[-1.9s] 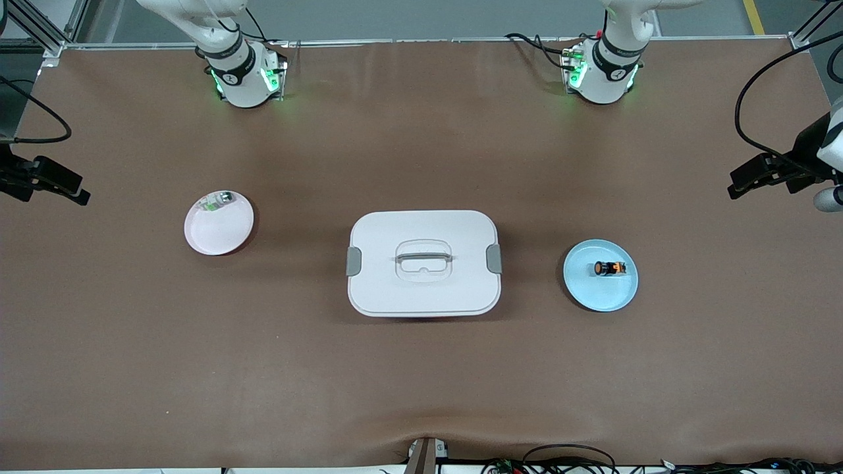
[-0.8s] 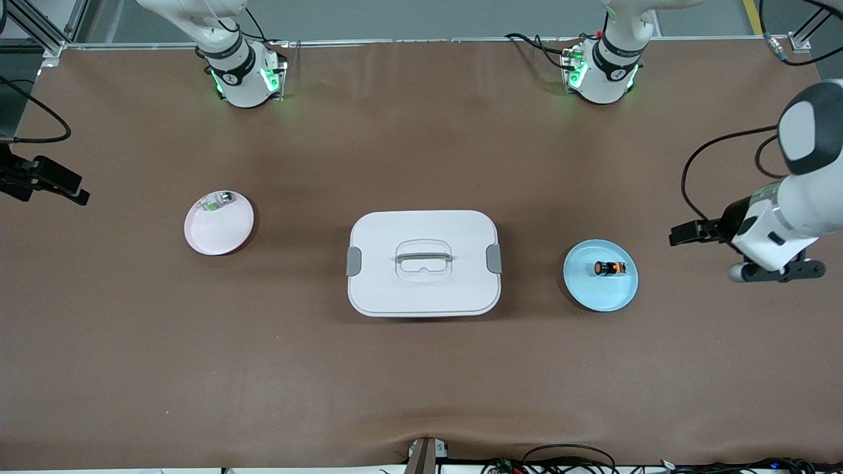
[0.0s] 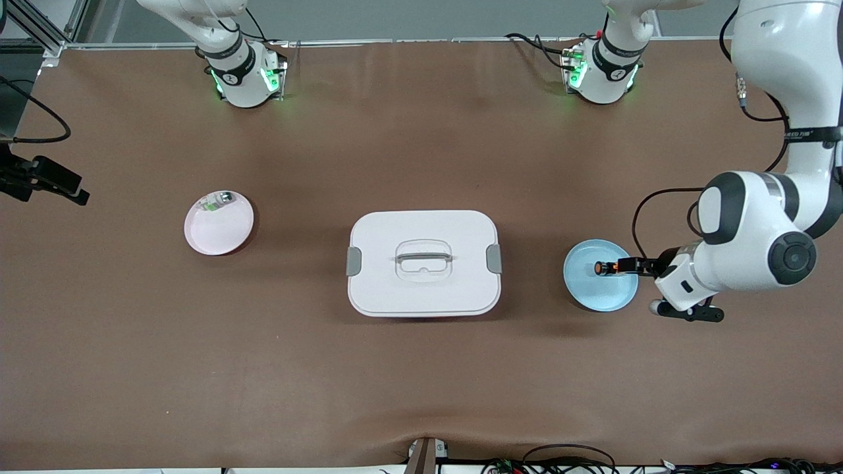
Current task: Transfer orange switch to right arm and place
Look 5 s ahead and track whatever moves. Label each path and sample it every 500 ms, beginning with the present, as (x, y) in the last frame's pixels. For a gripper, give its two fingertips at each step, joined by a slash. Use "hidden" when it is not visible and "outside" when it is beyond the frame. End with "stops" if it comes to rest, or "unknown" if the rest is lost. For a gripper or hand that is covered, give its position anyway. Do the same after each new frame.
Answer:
robot's left gripper: (621, 268)/(659, 273) (614, 269)/(649, 272) (608, 273)/(642, 273) (603, 271)/(636, 269) (599, 270)/(632, 268) (597, 269)/(630, 267) (594, 270)/(626, 268) (592, 270)/(623, 268) (594, 270)/(618, 268) (598, 265)/(623, 262) (629, 240)/(656, 232)

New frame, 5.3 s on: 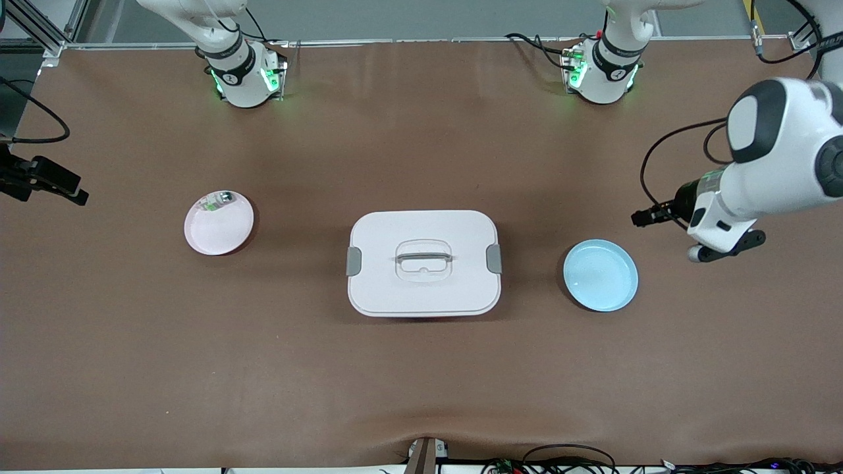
orange and black switch: hidden hidden hidden hidden hidden (403, 141) (366, 138) (344, 140) (336, 142) stops
robot's left gripper: (636, 221)/(664, 212) (617, 199)/(644, 187) (579, 178)/(610, 170) (515, 163)/(543, 148) (443, 171)/(462, 148) (387, 170)/(401, 143) (352, 163)/(365, 136) (328, 168)/(341, 142) (322, 166)/(335, 141) stops
robot's right gripper: (30, 196)/(83, 200) (30, 196)/(83, 200) (22, 197)/(76, 201) (17, 201)/(72, 204) (42, 202)/(95, 203) (126, 191)/(170, 185) (190, 168)/(224, 158) (243, 142)/(275, 130) (293, 138)/(327, 126) (303, 153)/(337, 141) (319, 163)/(351, 152)

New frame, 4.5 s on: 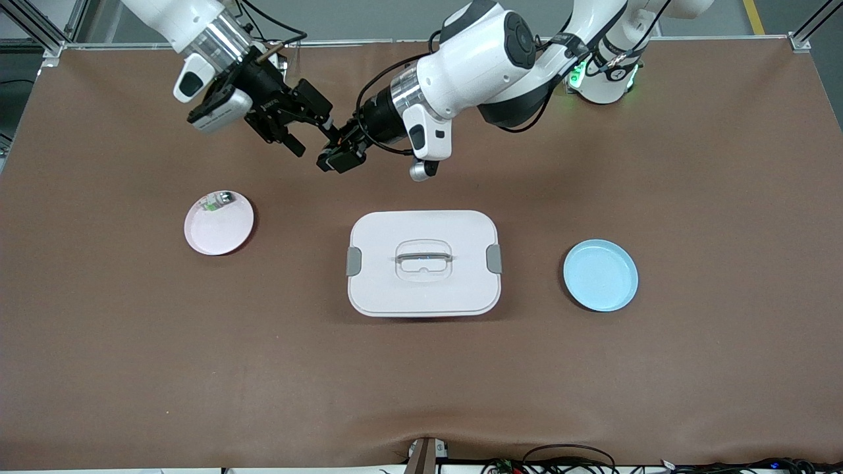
orange and black switch: (333, 142) (332, 141) (332, 141) (332, 141) (332, 141) (332, 141) (316, 151) (297, 164) (277, 176) (251, 182) (227, 190)
robot's left gripper: (321, 165)/(334, 140) (318, 163)/(332, 138) (318, 162)/(331, 138) (318, 163)/(332, 138) (318, 163)/(332, 138) (318, 162)/(331, 138) (317, 161)/(331, 135) (320, 167)/(337, 134) (363, 196)/(380, 161) (443, 215)/(461, 179) (541, 201)/(577, 182)
robot's right gripper: (304, 153)/(337, 141) (319, 163)/(351, 152) (324, 163)/(351, 155) (326, 158)/(352, 149) (330, 156)/(351, 150) (333, 157)/(348, 152) (332, 155)/(347, 150) (321, 160)/(337, 153) (273, 181)/(290, 169) (235, 193)/(249, 177) (217, 198)/(228, 182)

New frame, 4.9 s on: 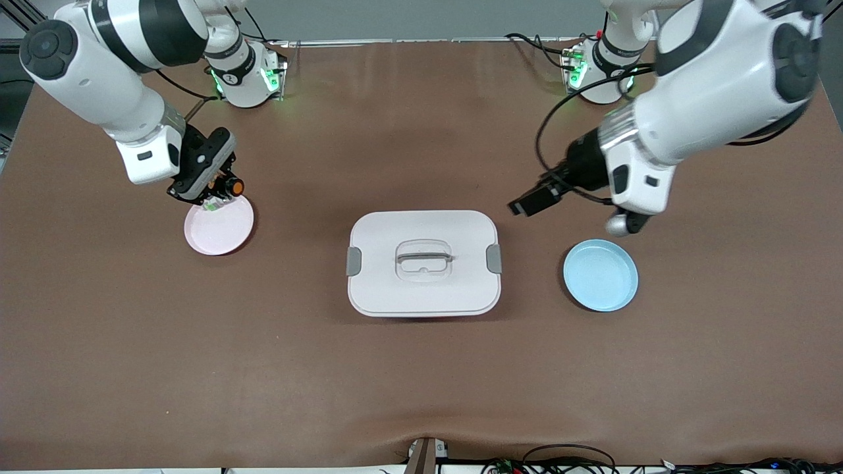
orange and black switch: (230, 187) (218, 198) (220, 202) (216, 206) (217, 211) (223, 218) (226, 222) (223, 222) stops
robot's left gripper: (516, 207)/(546, 182) (595, 183)/(645, 179) (701, 190)/(752, 187) (736, 184)/(788, 183) (734, 184)/(786, 182) (729, 185)/(781, 184) (724, 184)/(777, 184) (729, 184)/(782, 183) stops
robot's right gripper: (221, 197)/(233, 181) (208, 208)/(218, 192) (214, 214)/(222, 199) (213, 217)/(221, 203) (212, 221)/(218, 207) (219, 230)/(225, 217) (222, 232)/(228, 219) (217, 233)/(223, 220) (217, 233)/(223, 220) (211, 236)/(221, 217) (202, 244)/(217, 215)

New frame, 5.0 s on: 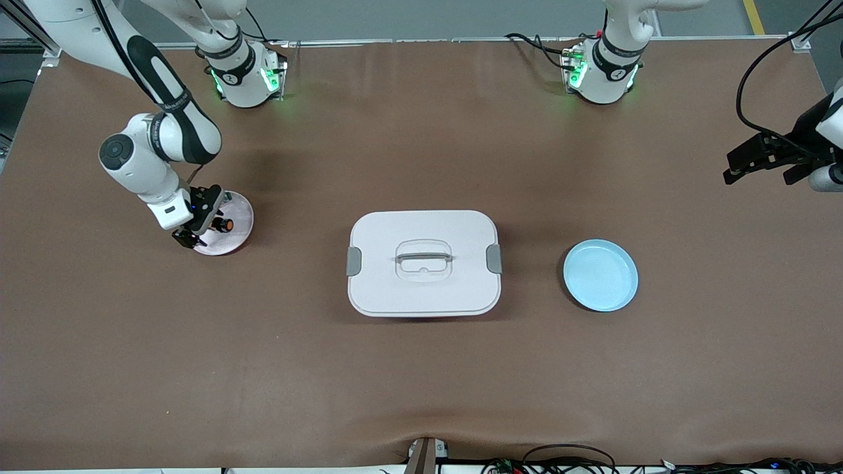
robot's right gripper: (202, 244)/(218, 215) (186, 244)/(205, 214) (118, 244)/(144, 209) (79, 240)/(121, 212) (56, 234)/(107, 220) (30, 224)/(84, 221) (12, 221)/(68, 218) (19, 205)/(74, 202) (17, 203)/(72, 200) (34, 195)/(87, 194) (27, 193)/(83, 193)

